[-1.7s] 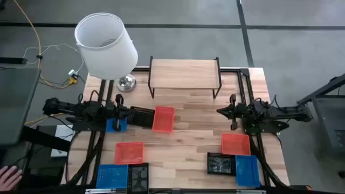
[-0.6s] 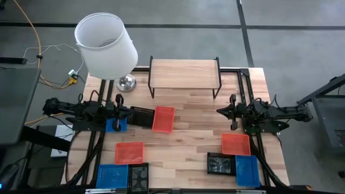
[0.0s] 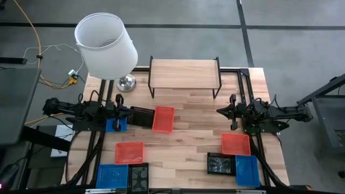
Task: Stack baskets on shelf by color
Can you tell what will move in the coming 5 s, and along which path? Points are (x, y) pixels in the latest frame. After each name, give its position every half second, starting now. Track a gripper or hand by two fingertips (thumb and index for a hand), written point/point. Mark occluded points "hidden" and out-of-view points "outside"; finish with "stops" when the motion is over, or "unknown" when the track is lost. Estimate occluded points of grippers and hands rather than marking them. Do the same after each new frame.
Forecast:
robot's left gripper: (135, 112)/(135, 112) (135, 112)/(135, 112) (135, 112)/(135, 112) (135, 112)/(135, 112) (135, 112)/(135, 112) (135, 112)/(135, 112) (135, 112)/(135, 112) (135, 112)/(135, 112) (133, 110)/(133, 110) (143, 114)/(143, 118) (146, 119)/(145, 127)

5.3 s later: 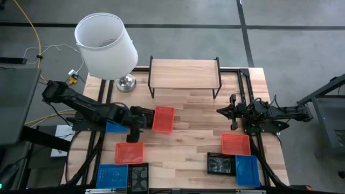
black plastic basket: (142, 117) (142, 117) (142, 113) (151, 101) (167, 85) (162, 73) (163, 75) (164, 73) stops
robot's left gripper: (144, 124)/(143, 132) (142, 124)/(141, 131) (141, 124)/(141, 124) (152, 117)/(152, 117) (159, 86)/(159, 86) (155, 76)/(155, 76) (155, 76)/(154, 76) (154, 72)/(151, 74) (157, 65)/(154, 69) (177, 77)/(177, 78) (184, 82)/(184, 82)

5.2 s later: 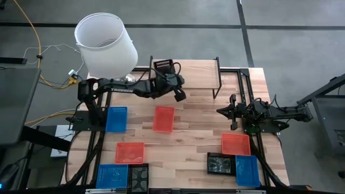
black plastic basket: (165, 73) (163, 70) (162, 69) (161, 69) (161, 69) (160, 68) (160, 67) (160, 67) (160, 67) (159, 68) (158, 69)
human hand: outside outside outside outside (155, 179)/(151, 172) (151, 177)/(148, 171) (138, 182)/(134, 175) (127, 189)/(124, 181) outside outside outside
robot's left gripper: (183, 79)/(183, 79) (178, 78)/(178, 78) (177, 71)/(177, 71) (178, 68)/(178, 68) (180, 63)/(180, 63) (175, 63)/(175, 63) (170, 52)/(170, 52) (157, 62)/(157, 62) (154, 69)/(154, 69) (152, 74)/(152, 74) (152, 79)/(152, 79)

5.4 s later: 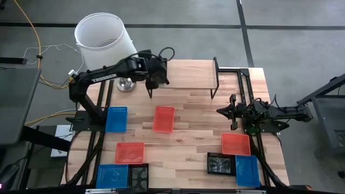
black plastic basket: (138, 178) (138, 178) (138, 178) (138, 178) (138, 178) (138, 178) (138, 178) (142, 176) (169, 155) (166, 123) (164, 92)
robot's left gripper: (153, 68)/(153, 68) (157, 99)/(157, 100) (151, 149)/(149, 155) (151, 168)/(145, 175) (151, 174)/(143, 177) (153, 176)/(145, 176) (150, 176)/(147, 176) (155, 172)/(155, 172) (172, 141)/(172, 141) (162, 68)/(162, 68) (151, 59)/(151, 59)

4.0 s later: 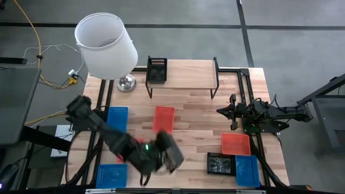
black plastic basket: (169, 155) (166, 123) (164, 92) (161, 60) (161, 63) (163, 68) (162, 68) (160, 67) (163, 70) (163, 73) (163, 73)
robot's left gripper: (172, 141)/(172, 141) (162, 68)/(162, 68) (151, 59)/(151, 59) (151, 60)/(151, 60) (151, 62)/(151, 62) (154, 68)/(154, 68) (152, 66)/(152, 66) (150, 68)/(150, 68) (154, 71)/(154, 71) (153, 71)/(154, 71) (157, 68)/(162, 70)

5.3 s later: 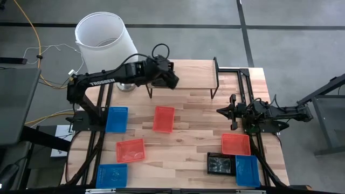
robot's left gripper: (169, 68)/(174, 72) (178, 86)/(180, 94) (161, 114)/(161, 122) (143, 117)/(143, 125) (141, 119)/(141, 126) (141, 113)/(142, 120) (143, 120)/(142, 127) stops
robot's right gripper: (216, 111)/(216, 111) (216, 111)/(216, 111) (216, 111)/(216, 111) (216, 111)/(216, 111) (216, 111)/(216, 111) (216, 111)/(216, 111) (217, 111)/(217, 110) (223, 103)/(223, 103) (208, 115)/(207, 110) (211, 148)/(210, 141) (214, 159)/(214, 152)

